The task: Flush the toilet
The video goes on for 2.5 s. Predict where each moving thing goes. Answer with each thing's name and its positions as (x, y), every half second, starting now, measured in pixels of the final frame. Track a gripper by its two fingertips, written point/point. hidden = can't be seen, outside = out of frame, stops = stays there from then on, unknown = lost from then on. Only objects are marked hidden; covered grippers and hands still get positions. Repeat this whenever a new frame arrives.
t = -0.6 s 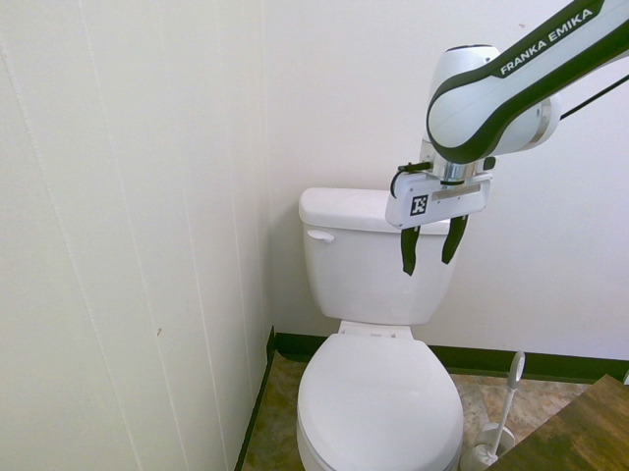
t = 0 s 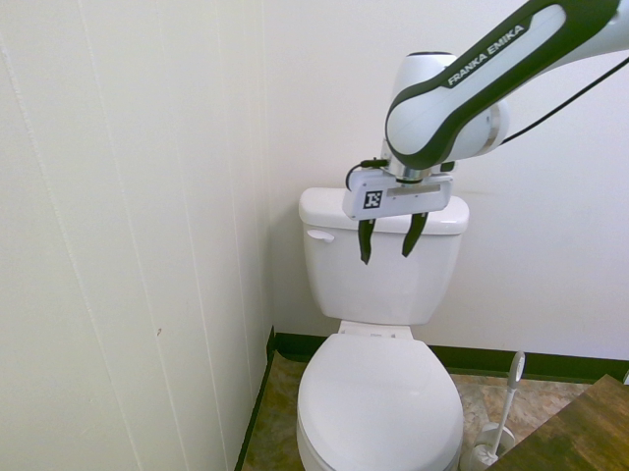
robot gripper: (366, 264)/(405, 256) (312, 231)/(351, 229) (304, 225)/(336, 226) (310, 226)/(327, 226) (314, 230)/(319, 229) (314, 234)/(316, 234)

